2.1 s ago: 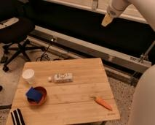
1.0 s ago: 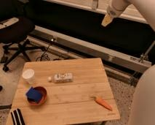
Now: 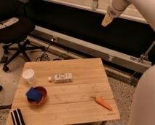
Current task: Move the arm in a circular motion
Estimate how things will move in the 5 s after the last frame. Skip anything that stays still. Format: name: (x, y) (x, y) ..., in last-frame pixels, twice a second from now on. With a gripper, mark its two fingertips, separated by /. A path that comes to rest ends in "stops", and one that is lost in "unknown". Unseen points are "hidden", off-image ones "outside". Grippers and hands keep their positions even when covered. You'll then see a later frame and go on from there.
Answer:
robot's right gripper: (101, 26)/(107, 15) (100, 25)/(105, 14) (105, 28)/(109, 19) (114, 38)/(120, 29) (118, 46)/(125, 39) (119, 56)/(126, 48) (112, 62)/(119, 53) (98, 56)/(104, 47) (81, 50)/(84, 41) (77, 45)/(78, 37) (85, 39)/(87, 31)

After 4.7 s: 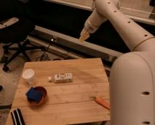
robot's right gripper: (78, 42)/(80, 33) (94, 41)/(96, 33) (113, 45)/(117, 38) (127, 54)/(132, 46) (131, 64)/(137, 56) (116, 68)/(121, 59) (95, 61)/(99, 52) (80, 56)/(82, 46) (75, 48)/(76, 39) (83, 41)/(84, 33) (105, 41)/(107, 33)

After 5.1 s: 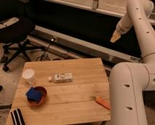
robot's right gripper: (109, 42)/(112, 34) (128, 44)/(132, 37) (133, 46)/(138, 39) (129, 55)/(135, 47) (127, 70)/(133, 60) (107, 67)/(110, 57) (93, 63)/(95, 53) (84, 58)/(83, 49) (77, 55)/(76, 46) (76, 50)/(75, 41) (84, 43)/(84, 35)

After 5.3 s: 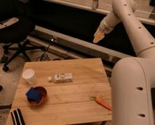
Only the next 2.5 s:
robot's right gripper: (92, 42)/(93, 34) (111, 46)/(113, 38) (129, 53)/(132, 45) (137, 62)/(141, 53) (122, 69)/(125, 60) (95, 62)/(95, 53)

